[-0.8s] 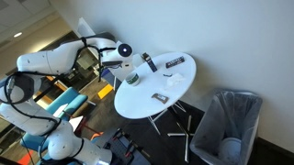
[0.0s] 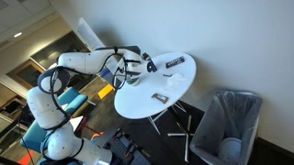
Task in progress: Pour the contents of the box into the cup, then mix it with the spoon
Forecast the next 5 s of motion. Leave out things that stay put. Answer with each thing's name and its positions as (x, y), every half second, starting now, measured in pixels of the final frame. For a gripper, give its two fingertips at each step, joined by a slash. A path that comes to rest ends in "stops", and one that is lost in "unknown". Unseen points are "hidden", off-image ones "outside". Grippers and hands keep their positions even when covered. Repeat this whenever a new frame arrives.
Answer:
gripper: (119, 67)/(120, 66) (122, 69)/(123, 68) (123, 71)/(124, 70) (126, 75)/(127, 74) (127, 75)/(128, 75) (129, 74)/(130, 73) (128, 75)/(128, 74) (123, 76)/(123, 76) (127, 77)/(128, 76) (128, 76)/(129, 75) (123, 74)/(123, 72)

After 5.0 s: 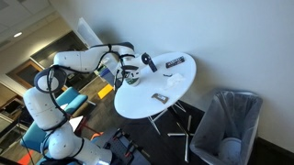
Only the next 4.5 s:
white plastic spoon: (131, 76) (130, 75) (131, 75) (133, 75) (139, 77) (142, 83) (145, 85) stops
gripper: (123, 74)/(123, 72) (116, 69)/(117, 68) (124, 66)/(125, 65) (132, 67)/(133, 66) (140, 73)/(141, 72) (141, 79)/(143, 79) (141, 81)/(144, 80) (138, 78)/(147, 76) (131, 69)/(141, 64) (123, 65)/(133, 60)

